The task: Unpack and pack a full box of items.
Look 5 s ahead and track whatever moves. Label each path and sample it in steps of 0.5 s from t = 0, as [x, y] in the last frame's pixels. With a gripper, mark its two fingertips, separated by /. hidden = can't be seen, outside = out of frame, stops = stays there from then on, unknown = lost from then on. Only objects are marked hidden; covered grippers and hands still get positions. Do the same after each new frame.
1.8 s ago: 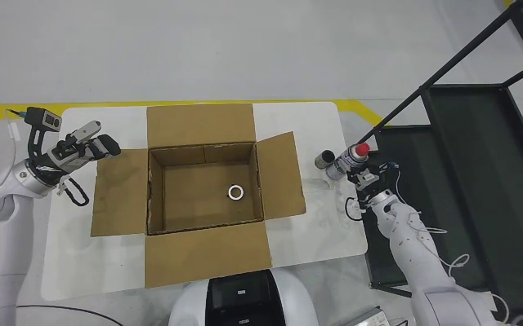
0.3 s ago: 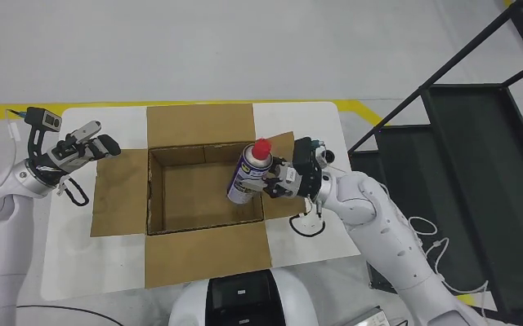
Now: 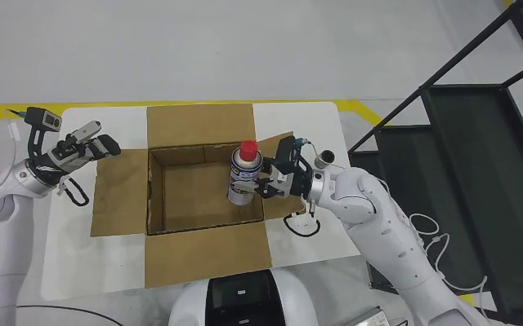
blue spray can with red cap: [244, 174] [244, 174] [223, 179] [208, 187] [207, 189] [200, 197] [197, 199] stops
robot's right gripper: [233, 183]/[242, 158] [233, 183]/[242, 158] [211, 180]/[226, 162] [190, 193]/[206, 178] [192, 191]/[208, 179] [178, 189]/[209, 170] [197, 188]/[212, 153] [276, 168]/[305, 132] [315, 161]/[345, 156] [313, 167]/[347, 162] [312, 170]/[347, 160]

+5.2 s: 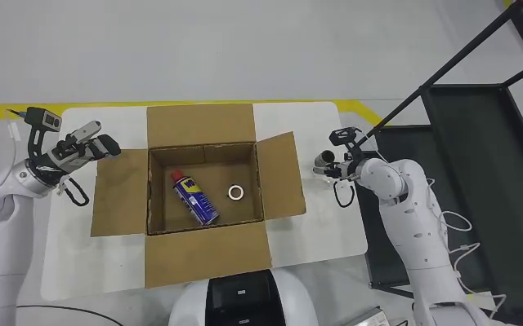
dark metal cylinder: [324, 160] [324, 160] [324, 160] [323, 160] [324, 142] [294, 136] [243, 158] [225, 173] [226, 176] [227, 179] [228, 183]
silver metal ring: [235, 192] [235, 192] [235, 192] [235, 192] [235, 192] [235, 192] [235, 192] [235, 193] [235, 197] [235, 201] [235, 204]
robot's right gripper: [312, 170]/[347, 160] [308, 162]/[343, 157] [305, 161]/[339, 157] [314, 158]/[329, 157] [321, 140]/[340, 138] [285, 129]/[306, 116] [225, 166]/[238, 147] [218, 182]/[226, 164] [213, 184]/[218, 166] [212, 190]/[225, 153] [212, 201]/[223, 157]

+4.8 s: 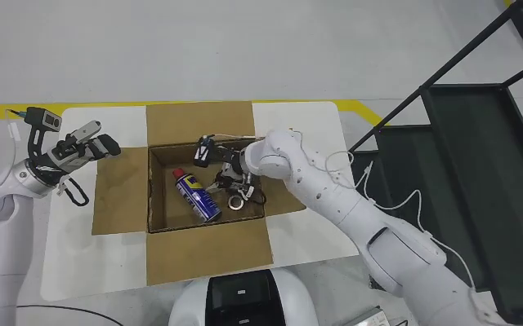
dark metal cylinder: [227, 181] [230, 187] [232, 193] [235, 199] [235, 199] [235, 199] hidden hidden hidden hidden hidden
silver metal ring: [235, 203] [235, 207] [234, 211] [234, 214] [234, 214] [234, 214] hidden hidden hidden hidden hidden
robot's left gripper: [120, 140]/[96, 124] [114, 144]/[95, 128] [84, 154]/[70, 135] [114, 150]/[99, 133] [132, 147]/[104, 133] [159, 148]/[149, 137] [158, 150]/[165, 147] [160, 152]/[164, 149] [148, 145]/[141, 140] [136, 138]/[123, 134] [128, 134]/[113, 128]
robot's right gripper: [208, 194]/[220, 152] [228, 209]/[235, 165] [283, 186]/[281, 148] [324, 167]/[328, 140] [324, 164]/[333, 149] [278, 193]/[285, 168] [235, 213]/[242, 184] [224, 212]/[237, 183] [261, 208]/[272, 177] [266, 247]/[276, 218] [260, 272]/[262, 239]

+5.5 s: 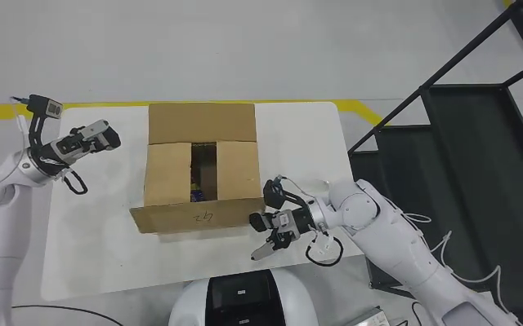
cardboard box: [202, 174] [202, 174] [202, 174] [202, 174] [202, 174] [202, 174] [204, 178] [203, 185] stops
robot's left gripper: [121, 132]/[105, 124] [126, 117]/[111, 103] [126, 117]/[111, 103] [106, 109]/[97, 88] [138, 115]/[131, 89] [151, 120]/[136, 94] [156, 121]/[135, 99] [161, 147]/[141, 129] [166, 161]/[154, 145] [161, 168]/[157, 154] [160, 177]/[158, 165]
robot's right gripper: [254, 260]/[252, 221] [240, 227]/[245, 195] [237, 223]/[244, 192] [237, 223]/[244, 192] [237, 223]/[244, 192] [237, 223]/[244, 192] [237, 223]/[244, 192] [237, 223]/[244, 192] [234, 214]/[247, 186] [234, 206]/[253, 181] [256, 193]/[274, 173]

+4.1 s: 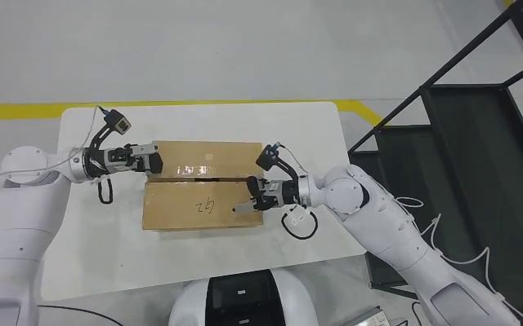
robot's left gripper: [165, 162]/[154, 147] [161, 170]/[158, 157] [159, 174]/[153, 160] [160, 171]/[144, 153] [160, 173]/[143, 155] [158, 171]/[139, 153] [158, 173]/[139, 155] [156, 180]/[150, 164] [158, 184]/[157, 170] stops
robot's right gripper: [234, 211]/[249, 184] [236, 206]/[255, 180] [260, 192]/[278, 173] [252, 210]/[265, 184] [248, 216]/[260, 181] [242, 226]/[251, 186] [230, 213]/[243, 186] [226, 211]/[242, 183] [253, 197]/[269, 174] [264, 212]/[273, 198] [269, 204]/[273, 203]

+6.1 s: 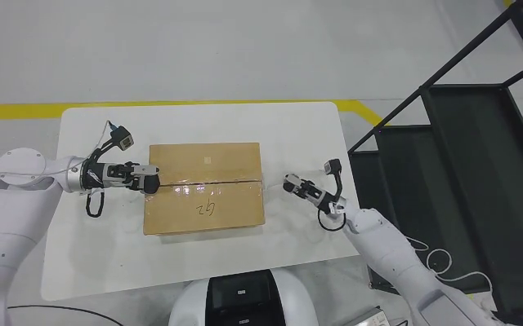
clear tape strip: [276, 185] [266, 181] [255, 179] [239, 184] [231, 184] [228, 185] [227, 185] stops
robot's left gripper: [159, 184]/[156, 169] [159, 184]/[156, 169] [159, 184]/[156, 169] [162, 185]/[161, 170] [161, 185]/[160, 170] [158, 184]/[156, 171] [150, 181]/[143, 166] [150, 181]/[144, 165] [149, 180]/[144, 164] [146, 179]/[142, 164] [146, 177]/[141, 162]
robot's right gripper: [287, 175]/[285, 179] [290, 168]/[290, 168] [259, 170]/[259, 170] [240, 179]/[240, 179] [229, 182]/[230, 182] [215, 194]/[230, 176] [204, 202]/[224, 174] [201, 191]/[222, 164] [210, 175]/[216, 167] [210, 169]/[210, 169] [197, 180]/[197, 180]

